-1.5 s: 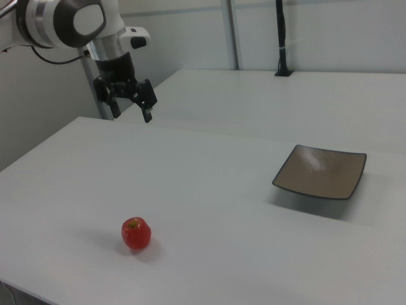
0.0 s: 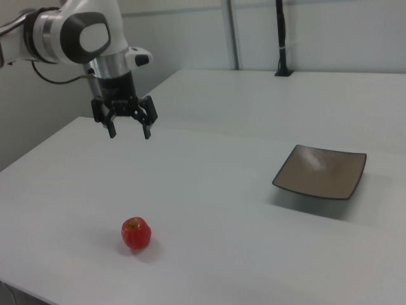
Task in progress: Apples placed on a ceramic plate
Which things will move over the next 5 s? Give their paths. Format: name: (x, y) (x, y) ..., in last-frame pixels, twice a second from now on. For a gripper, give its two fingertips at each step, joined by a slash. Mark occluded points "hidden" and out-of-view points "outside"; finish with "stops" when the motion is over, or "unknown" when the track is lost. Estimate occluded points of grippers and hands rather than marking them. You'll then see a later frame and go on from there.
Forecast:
red apple: (136, 233) (136, 233) (136, 233) (136, 233) (136, 233) (136, 233) (142, 219) (152, 191) (168, 146) (209, 148) (253, 155)
gripper: (148, 138)/(116, 137) (142, 170)/(110, 169) (145, 200)/(114, 199) (150, 221)/(119, 222) (150, 235)/(120, 240) (153, 239)/(125, 245) (153, 238)/(130, 243) (168, 192)/(144, 196) (183, 151)/(160, 152) (224, 142)/(201, 142) (282, 156)/(259, 154)

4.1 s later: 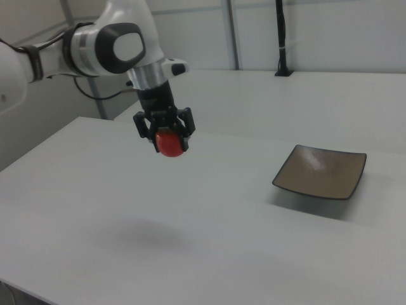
red apple: (169, 141) (214, 149) (258, 156) (298, 164) (312, 171) (318, 173) (315, 175) stops
gripper: (186, 150)/(162, 152) (231, 141)/(207, 141) (286, 159)/(264, 157) (315, 174)/(293, 171) (327, 180)/(305, 177) (333, 174)/(305, 171) (333, 173)/(306, 171) (323, 136)/(295, 136) (255, 114)/(228, 112) (158, 111)/(131, 105) (131, 121)/(104, 115)

